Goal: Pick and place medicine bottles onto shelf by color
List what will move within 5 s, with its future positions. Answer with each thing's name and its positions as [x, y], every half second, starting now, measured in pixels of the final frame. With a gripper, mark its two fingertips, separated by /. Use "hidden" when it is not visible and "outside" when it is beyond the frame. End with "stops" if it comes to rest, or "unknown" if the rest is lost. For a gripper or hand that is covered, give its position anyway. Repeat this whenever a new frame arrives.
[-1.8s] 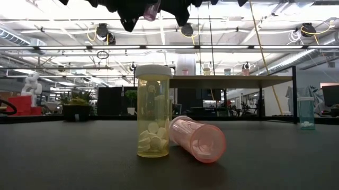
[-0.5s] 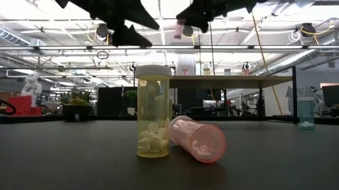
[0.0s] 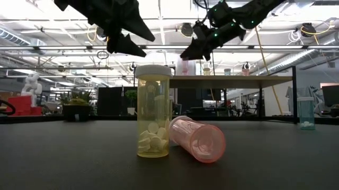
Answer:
yellow pill bottle: [168, 109] [168, 109] [168, 109] [168, 109] [168, 109] [168, 109] [168, 109] [168, 109] [168, 109] [168, 109] [181, 82]
left gripper: [155, 40]/[146, 56] [159, 34]/[149, 52] [157, 28]/[147, 50] [128, 28]/[113, 51] [67, 35]/[48, 59] [25, 45]/[8, 67] [70, 45]/[49, 72] [65, 47]/[46, 74] [63, 48]/[46, 75] [63, 48]/[46, 75] [68, 49]/[50, 75]
right gripper: [180, 56]/[183, 59] [181, 62]/[184, 64] [181, 65]/[186, 68] [183, 53]/[189, 58] [198, 31]/[203, 38] [214, 18]/[219, 27] [183, 0]/[184, 3] [168, 63]/[173, 68] [161, 96]/[169, 100] [163, 101]/[169, 103] [177, 73]/[182, 76]

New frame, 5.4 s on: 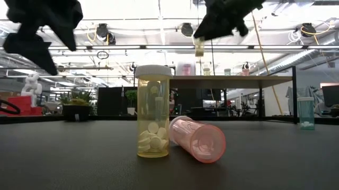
yellow pill bottle: [199, 46] [205, 59] [210, 69] [209, 70] [209, 71] [209, 71] [209, 71] [209, 71] hidden hidden hidden
left gripper: [74, 51]/[56, 75] [87, 50]/[67, 74] [98, 50]/[75, 73] [98, 50]/[75, 74] [98, 51]/[75, 74] [89, 54]/[67, 76] [76, 58]/[57, 78] [81, 45]/[66, 69] [113, 4]/[104, 44] [118, 0]/[111, 37] [119, 0]/[113, 37]
right gripper: [193, 36]/[200, 41] [200, 51]/[206, 54] [205, 63]/[211, 65] [204, 64]/[211, 66] [202, 65]/[211, 68] [203, 45]/[208, 53] [204, 21]/[204, 34] [191, 30]/[191, 43] [158, 90]/[165, 92] [156, 95]/[163, 97] [156, 100]/[163, 102]

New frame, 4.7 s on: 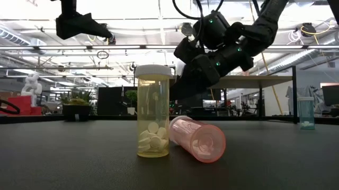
teal pill bottle: [159, 109] [159, 109] [159, 107] [184, 43] [227, 58] [230, 70] stops
left gripper: [119, 0]/[112, 36] [120, 0]/[113, 37] [120, 0]/[113, 37] [122, 5]/[114, 42] [131, 16]/[120, 47] [132, 15]/[118, 47] [133, 17]/[120, 47] [133, 16]/[119, 47] [124, 12]/[109, 50] [26, 0]/[4, 21] outside
right gripper: [156, 98]/[163, 101] [156, 102]/[162, 103] [156, 99]/[162, 100] [183, 32]/[186, 36] [223, 52]/[227, 53] [226, 64]/[230, 67] [226, 68]/[231, 70] [226, 68]/[231, 70] [230, 50]/[235, 53] [236, 23]/[238, 32] [241, 8]/[243, 19]

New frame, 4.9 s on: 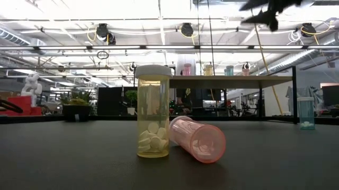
salmon-red pill bottle: hidden hidden hidden hidden [3, 131] [2, 131] [2, 131] [7, 132] [29, 135] [48, 137] [48, 137]
left gripper: outside outside outside outside [29, 66]/[0, 74] [11, 77]/[0, 83] [0, 94]/[0, 98] [0, 116]/[0, 119] [17, 132]/[0, 140] [42, 135]/[1, 148] [59, 129]/[2, 142]
right gripper: [239, 10]/[241, 22] [250, 0]/[253, 4] [244, 1]/[247, 9] [238, 2]/[242, 14] [223, 1]/[221, 12] [216, 0]/[213, 15] [219, 1]/[215, 20] [221, 5]/[217, 23] [223, 7]/[219, 25] [224, 8]/[220, 27] [225, 13]/[221, 30]

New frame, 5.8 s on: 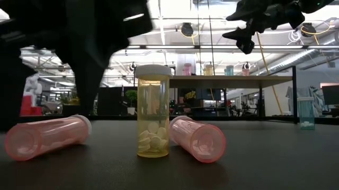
salmon-red pill bottle: [48, 137] [45, 136] [52, 126] [127, 59] [174, 28] [187, 14] [188, 14] [195, 18] [227, 34] [250, 56] [251, 70]
left gripper: [88, 119]/[4, 131] [57, 136]/[15, 138] [41, 140]/[34, 135] [128, 68]/[113, 71] [174, 41]/[167, 46] [189, 26]/[184, 31] [191, 26]/[186, 32] [188, 26]/[182, 32] [170, 27]/[162, 33] [156, 30]/[147, 37] [151, 36]/[142, 41]
right gripper: [226, 19]/[222, 35] [225, 22]/[222, 38] [225, 22]/[221, 38] [219, 12]/[213, 28] [193, 0]/[192, 0] [190, 0]/[187, 15] [188, 1]/[190, 14] [194, 7]/[196, 16] [224, 26]/[227, 30] [245, 50]/[249, 52] [246, 65]/[251, 67]

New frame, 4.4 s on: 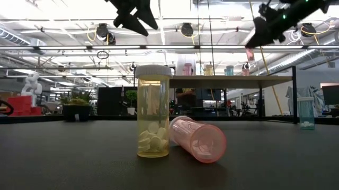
salmon-red pill bottle: [250, 53] [251, 70] stops
left gripper: [157, 29]/[148, 36] [151, 35]/[142, 41] [149, 40]/[140, 44] [145, 44]/[134, 50] [142, 47]/[128, 57] [122, 56]/[117, 69] [106, 52]/[107, 68] [97, 32]/[98, 46] [94, 22]/[94, 35] [104, 21]/[110, 37] [108, 25]/[111, 38]
right gripper: [245, 46]/[249, 48] [247, 64]/[251, 66] [245, 68]/[250, 70] [246, 54]/[252, 58] [247, 40]/[253, 46] [249, 15]/[250, 26] [252, 4]/[251, 20] [259, 15]/[257, 35] [312, 54]/[319, 60] [306, 74]/[318, 71] [299, 94]/[313, 96]

